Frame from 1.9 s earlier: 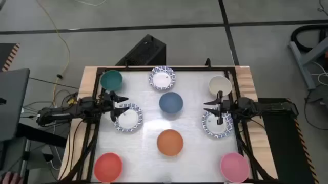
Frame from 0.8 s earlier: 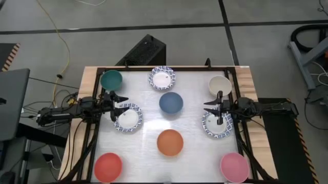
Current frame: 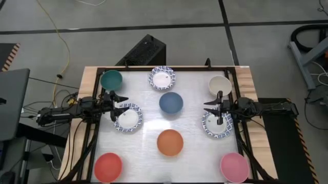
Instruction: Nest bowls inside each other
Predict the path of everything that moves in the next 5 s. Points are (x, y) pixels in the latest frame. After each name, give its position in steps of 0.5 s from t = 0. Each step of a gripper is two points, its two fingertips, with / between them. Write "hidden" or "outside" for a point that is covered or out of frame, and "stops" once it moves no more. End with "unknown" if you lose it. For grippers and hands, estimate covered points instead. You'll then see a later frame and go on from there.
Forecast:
blue-patterned paper bowl: (217, 123) (217, 123) (217, 123) (217, 123) (217, 123) (217, 123) (217, 123) (217, 123) (215, 121) (213, 120) (212, 119)
robot's left gripper: (129, 99)/(129, 108) (129, 99)/(130, 108) (129, 99)/(129, 108) (128, 100)/(126, 109) (123, 94)/(123, 104) (126, 98)/(126, 109) (129, 100)/(130, 110) stops
robot's right gripper: (203, 109)/(203, 104) (203, 109)/(203, 104) (203, 108)/(204, 102) (204, 109)/(203, 105) (209, 98)/(208, 94) (206, 99)/(207, 95) (203, 108)/(205, 104) (204, 113)/(205, 108) (209, 114)/(209, 110) (207, 113)/(208, 109) (205, 108)/(205, 103)

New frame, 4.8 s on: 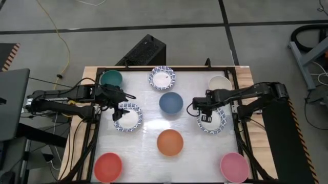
blue-patterned paper bowl: (212, 119) (211, 119) (211, 119) (211, 119) (210, 122) (208, 124) (186, 93) (168, 65) (164, 66) (163, 70) (163, 72)
robot's right gripper: (205, 109)/(206, 104) (206, 105)/(206, 100) (203, 108)/(204, 99) (206, 112)/(205, 104) (210, 108)/(210, 108) (208, 112)/(208, 112) (196, 94)/(196, 94) (179, 55)/(179, 55) (173, 64)/(173, 64) (173, 67)/(173, 67) (173, 69)/(173, 69)

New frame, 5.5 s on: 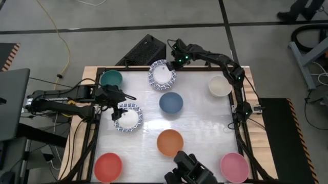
blue-patterned paper bowl: (128, 118) (128, 118) (128, 118) (128, 118) (128, 118) (127, 117) (129, 115) (134, 106) (135, 87) (130, 71) (128, 69)
robot's left gripper: (127, 100)/(128, 111) (127, 100)/(128, 110) (124, 98)/(127, 108) (128, 98)/(131, 107) (128, 96)/(128, 106) (127, 99)/(128, 108) (126, 102)/(127, 105) (131, 99)/(131, 99) (126, 78)/(126, 78) (114, 65)/(114, 65) (113, 65)/(113, 65)
robot's right gripper: (171, 69)/(172, 68) (170, 69)/(174, 68) (164, 66)/(168, 64) (164, 70)/(166, 66) (166, 75)/(168, 70) (165, 78)/(167, 73) (164, 83)/(165, 77) (165, 83)/(166, 78) (170, 70)/(174, 65) (152, 74)/(155, 68) (177, 75)/(178, 72)

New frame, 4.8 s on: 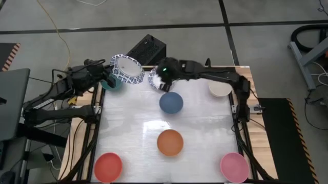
blue-patterned paper bowl: (127, 70) (129, 69) (142, 67) (153, 68) (154, 67) (153, 66) (154, 66) (155, 67) (158, 68) (163, 68) (163, 70)
robot's left gripper: (113, 64)/(113, 64) (115, 66)/(115, 66) (129, 62)/(129, 62) (144, 61)/(144, 61) (144, 64)/(144, 64) (139, 62)/(140, 62) (142, 64)/(142, 64) (143, 65)/(143, 65) (145, 69)/(147, 71) (140, 68)/(147, 75) (145, 75)/(151, 82)
robot's right gripper: (162, 77)/(163, 73) (195, 74)/(196, 71) (185, 80)/(186, 76) (172, 80)/(177, 71) (171, 80)/(176, 71) (164, 78)/(169, 69) (162, 73)/(168, 66) (167, 70)/(168, 68) (169, 70)/(169, 69) (175, 69)/(175, 69) (174, 74)/(174, 74)

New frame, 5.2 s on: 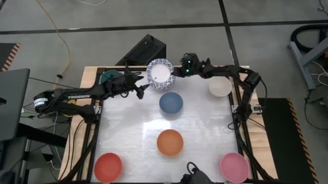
blue-patterned paper bowl: (161, 73) (162, 75) (163, 77) stops
robot's left gripper: (144, 77)/(149, 84) (138, 77)/(144, 85) (138, 78)/(143, 85) (133, 78)/(139, 85) (129, 77)/(135, 84) (128, 81)/(135, 87) (123, 79)/(131, 85) (121, 83)/(128, 90) (118, 85)/(123, 93) (117, 83)/(122, 90) (117, 83)/(122, 90)
robot's right gripper: (171, 73)/(171, 73) (173, 75)/(174, 75) (172, 76)/(174, 76) (172, 75)/(175, 74) (171, 74)/(174, 73) (171, 78)/(174, 76) (166, 76)/(168, 74) (166, 77)/(168, 75) (166, 79)/(168, 76) stops

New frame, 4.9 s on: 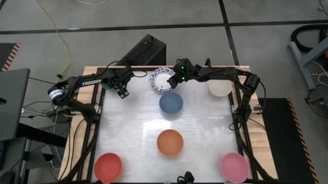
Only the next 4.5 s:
green bowl: (111, 81) (111, 80) (113, 78) (122, 76) (131, 74) (142, 71) (148, 67) (149, 63) (153, 64) (155, 65)
robot's left gripper: (117, 83)/(121, 90) (118, 86)/(120, 88) (119, 87)/(119, 87) (122, 84)/(122, 84) (132, 82)/(132, 82) (144, 78)/(144, 78) (149, 75)/(149, 75) (149, 70)/(149, 70) stops
robot's right gripper: (167, 81)/(169, 78) (167, 81)/(169, 79) (165, 83)/(167, 80) (161, 81)/(164, 78) (157, 77)/(159, 74) (163, 71)/(166, 66) (163, 65)/(168, 61) (160, 63)/(165, 59) (161, 60)/(166, 57) (163, 59)/(167, 57)

